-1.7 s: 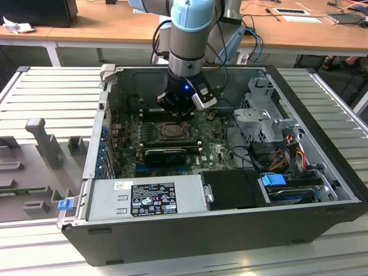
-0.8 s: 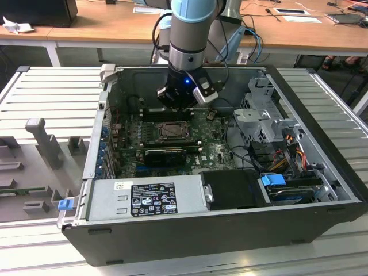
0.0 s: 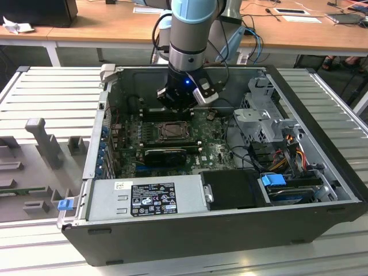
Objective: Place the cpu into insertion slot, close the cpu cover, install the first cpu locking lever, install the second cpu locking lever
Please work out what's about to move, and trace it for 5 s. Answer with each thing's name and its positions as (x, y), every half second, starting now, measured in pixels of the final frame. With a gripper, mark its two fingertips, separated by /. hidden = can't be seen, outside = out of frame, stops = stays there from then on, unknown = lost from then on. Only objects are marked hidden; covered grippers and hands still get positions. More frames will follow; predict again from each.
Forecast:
gripper: (179, 118)/(178, 118) (179, 119)/(179, 119) (179, 120)/(179, 120) (179, 123)/(179, 123) (180, 125)/(180, 125) (180, 123)/(180, 123) (181, 128)/(181, 128) (181, 132)/(181, 132) (181, 134)/(180, 134) (178, 135)/(178, 135) (172, 137)/(172, 137)

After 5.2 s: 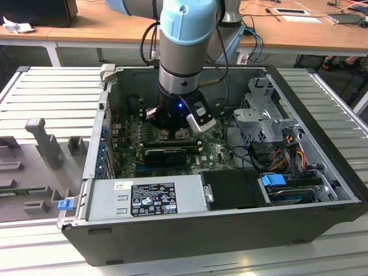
gripper: (171, 137)/(171, 137) (167, 138)/(167, 138) (164, 138)/(164, 138) (162, 139)/(162, 139) (160, 140)/(160, 140) stops

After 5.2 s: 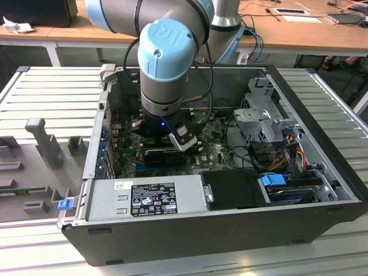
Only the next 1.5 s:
gripper: (158, 141)/(158, 141) (158, 139)/(158, 139) (158, 135)/(158, 135) (158, 132)/(158, 132)

